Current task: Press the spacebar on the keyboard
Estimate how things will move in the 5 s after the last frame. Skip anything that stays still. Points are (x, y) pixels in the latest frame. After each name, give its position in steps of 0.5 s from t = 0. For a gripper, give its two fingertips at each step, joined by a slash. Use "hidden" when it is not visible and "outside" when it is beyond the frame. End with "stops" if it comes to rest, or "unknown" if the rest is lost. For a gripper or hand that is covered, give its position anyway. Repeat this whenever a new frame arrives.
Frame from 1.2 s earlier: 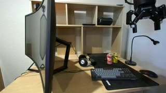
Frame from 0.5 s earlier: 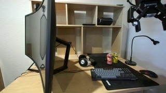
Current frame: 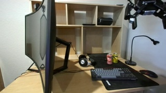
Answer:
black two-finger Robotiq gripper: (134, 29)/(165, 28) (131, 26)/(163, 26) (127, 24)/(160, 23) (124, 23)/(158, 22) (123, 30)/(153, 31) (123, 38)/(148, 39) (122, 44)/(144, 46) (116, 57)/(130, 61) (115, 65)/(125, 69) (114, 72)/(120, 75) (112, 74)/(117, 78)

